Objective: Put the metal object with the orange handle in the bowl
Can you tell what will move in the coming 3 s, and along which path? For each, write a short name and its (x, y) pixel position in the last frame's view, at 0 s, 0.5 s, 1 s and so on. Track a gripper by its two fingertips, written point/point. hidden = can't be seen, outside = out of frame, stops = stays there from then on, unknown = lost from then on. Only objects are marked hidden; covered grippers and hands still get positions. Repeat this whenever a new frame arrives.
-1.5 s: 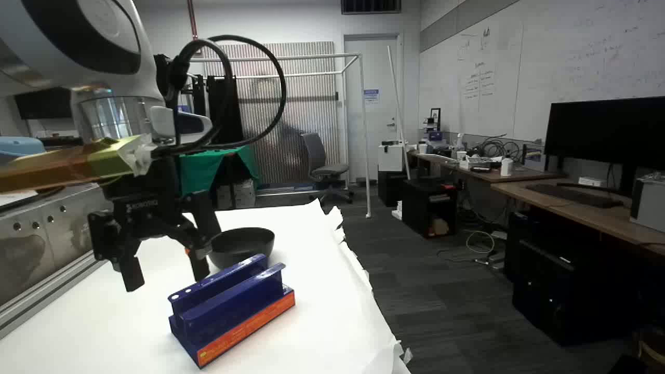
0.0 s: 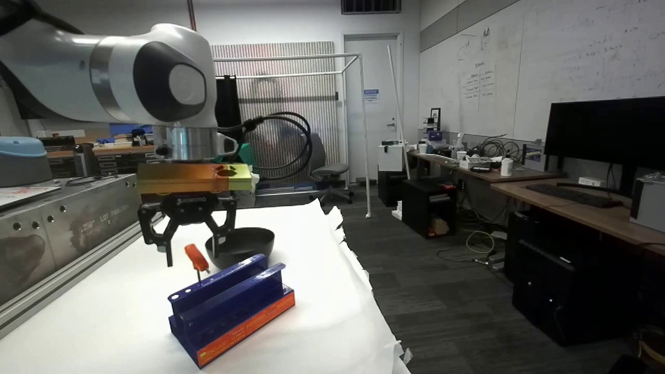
hex key with orange handle: (197, 269) (203, 246) (208, 223) (211, 208) (218, 207) (229, 218) (231, 230)
blue and orange tool holder: (231, 310) (240, 305) (250, 300) stops
gripper: (214, 256)/(171, 264) (202, 265)/(189, 269) (212, 234)/(201, 238) (218, 188)/(207, 192) (223, 208)/(214, 209) (237, 215)/(230, 214) (237, 231)/(231, 230)

